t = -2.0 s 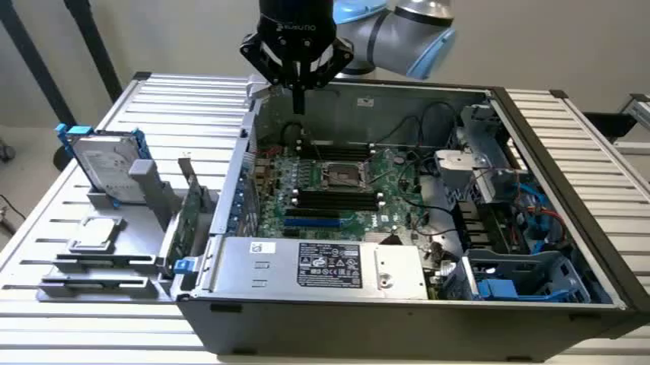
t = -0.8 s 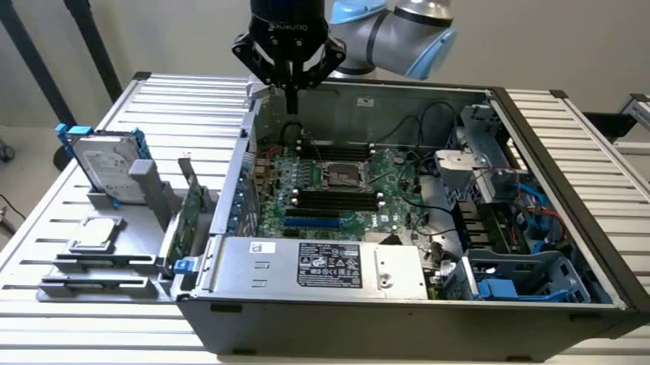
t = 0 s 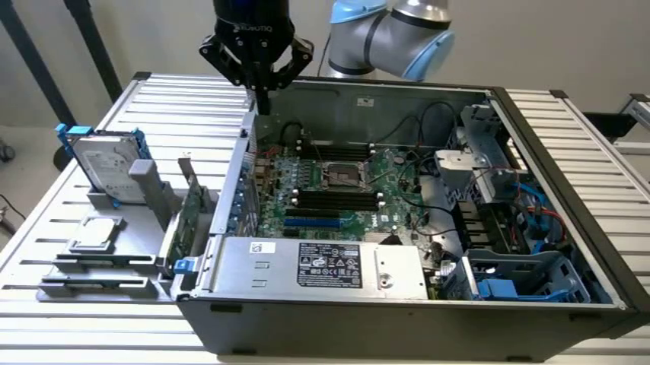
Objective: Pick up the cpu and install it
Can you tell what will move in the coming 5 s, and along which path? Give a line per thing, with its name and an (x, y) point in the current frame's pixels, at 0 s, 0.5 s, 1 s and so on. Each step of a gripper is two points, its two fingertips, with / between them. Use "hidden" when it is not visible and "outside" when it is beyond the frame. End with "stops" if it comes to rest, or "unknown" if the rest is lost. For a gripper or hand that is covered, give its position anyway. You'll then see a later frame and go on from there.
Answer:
gripper: (267, 112)/(267, 112) (250, 115)/(250, 115) (233, 118)/(233, 118) (217, 121)/(216, 121) (201, 125)/(200, 125) (185, 128)/(184, 128) (167, 130)/(167, 130) (149, 131)/(149, 131) (131, 133)/(131, 133) (113, 134)/(113, 134) (95, 136)/(94, 136)

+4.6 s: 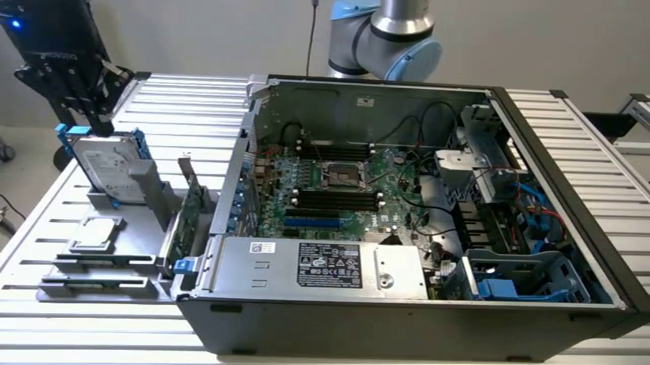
gripper: (109, 134)/(109, 134) (91, 136)/(91, 136) (74, 138)/(74, 138) (67, 140)/(67, 140) (68, 144)/(68, 144) (64, 146)/(64, 146) (57, 148)/(57, 148) stops

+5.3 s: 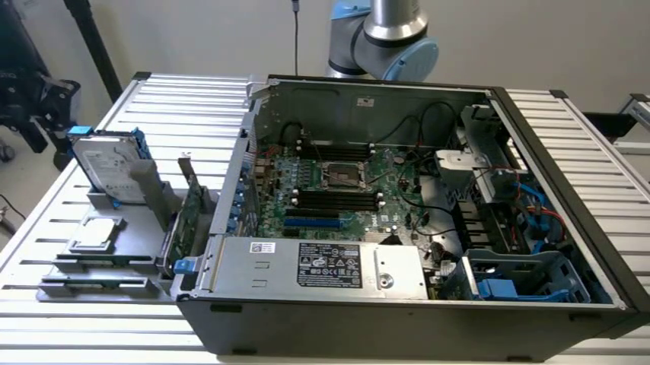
gripper: (65, 150)/(47, 150) (72, 152)/(40, 152) (75, 161)/(40, 160) (80, 169)/(45, 169) (86, 178)/(49, 177) (92, 185)/(52, 185) (94, 191)/(55, 190) (97, 195)/(58, 195) (99, 200)/(61, 199) (99, 204)/(61, 203) (99, 208)/(61, 207)

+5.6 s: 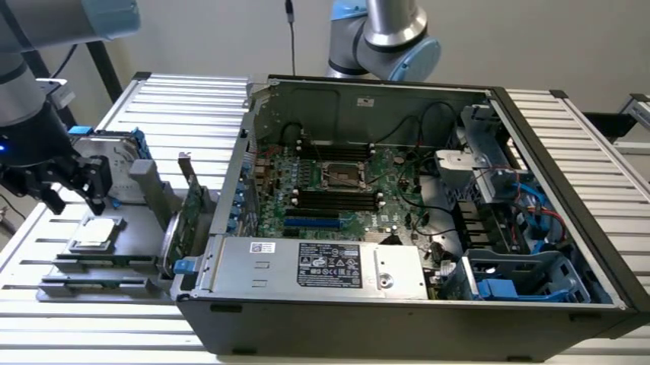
gripper: (99, 212)/(63, 212) (101, 217)/(65, 217) (103, 223)/(67, 222) (105, 227)/(69, 227) (107, 230)/(72, 230) (108, 231)/(73, 230) (109, 232)/(75, 232) stops

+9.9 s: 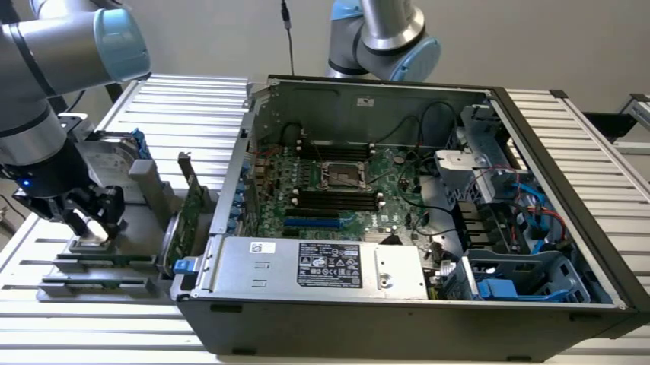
square silver CPU: (94, 233) (94, 232) (93, 231) (89, 225) (84, 218) (77, 209) (69, 199) (63, 188) (58, 177) (60, 165) (62, 157)
gripper: (113, 235)/(85, 234) (113, 235)/(85, 233) (112, 233)/(84, 232) (109, 228)/(80, 227) (103, 220)/(73, 219) (96, 210)/(65, 209) (90, 200)/(58, 199) (84, 190)/(51, 188) (81, 178)/(46, 176) (83, 166)/(47, 164) (89, 153)/(52, 151)

